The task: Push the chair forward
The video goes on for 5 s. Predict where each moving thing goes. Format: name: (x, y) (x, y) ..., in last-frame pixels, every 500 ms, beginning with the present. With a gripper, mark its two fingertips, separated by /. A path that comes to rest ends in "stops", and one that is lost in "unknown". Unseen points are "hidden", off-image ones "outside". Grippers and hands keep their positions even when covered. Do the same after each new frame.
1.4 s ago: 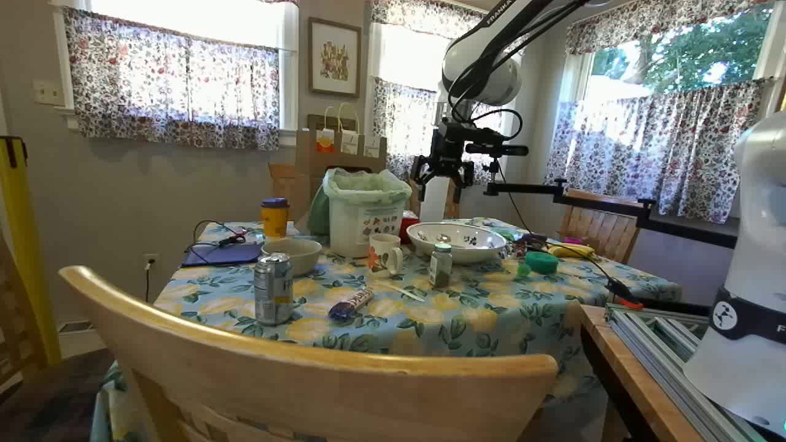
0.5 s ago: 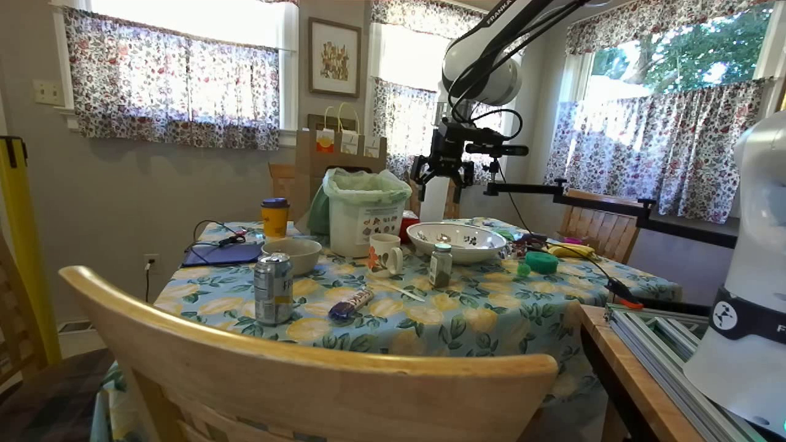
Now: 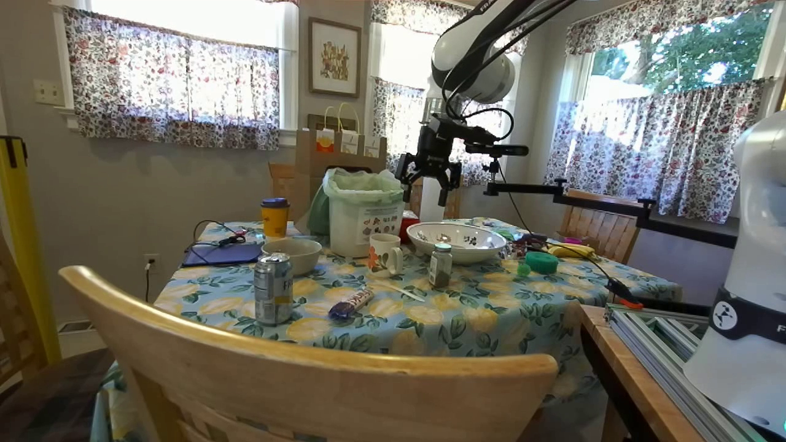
gripper: (440, 205)/(407, 203) (422, 210)/(390, 206) (426, 223)/(402, 217) (428, 224)/(411, 219) (417, 227)/(395, 220) (399, 248)/(378, 241) (378, 257)/(357, 255) (361, 296)/(333, 312) (339, 296)/(301, 335) (331, 286)/(289, 329) (327, 292)/(283, 342)

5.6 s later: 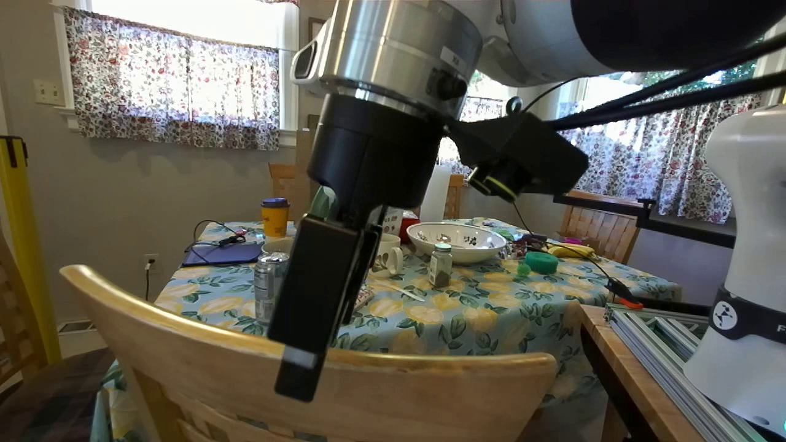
wooden lattice-back chair: (307, 386) (307, 386) (307, 386) (307, 386) (307, 386) (306, 385) (306, 384) (311, 384) (322, 379) (337, 370) (360, 353)
gripper: (334, 321)/(298, 392) (344, 324)/(313, 399) (347, 332)/(319, 412) (346, 328)/(318, 404) (347, 322)/(320, 396) (340, 344)/(323, 390) (337, 360)/(326, 389) (341, 359)/(331, 388) (353, 354)/(348, 382) (389, 338)/(390, 364) (413, 318)/(416, 340)

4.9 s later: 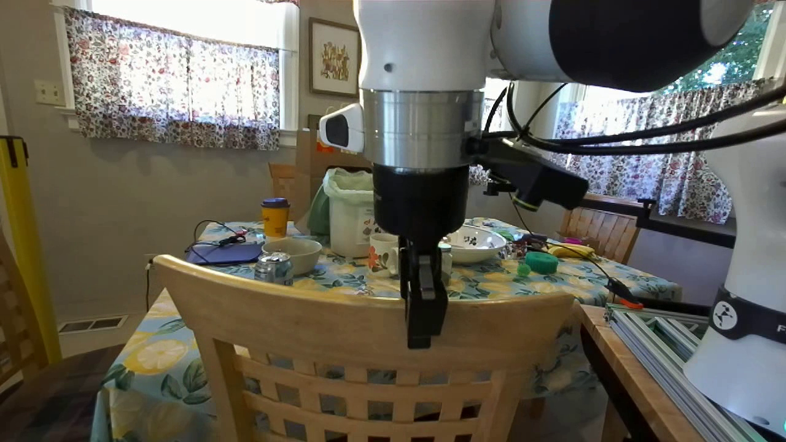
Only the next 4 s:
wooden lattice-back chair: (360, 355) (362, 343) (361, 338) (360, 336) (356, 333) stops
gripper: (413, 323)/(416, 346) (407, 288)/(409, 306) (411, 283)/(413, 301) (413, 277)/(416, 295) (410, 272)/(415, 289) (409, 264)/(415, 280) (392, 246)/(400, 283) (380, 234)/(384, 264) (366, 199)/(369, 211)

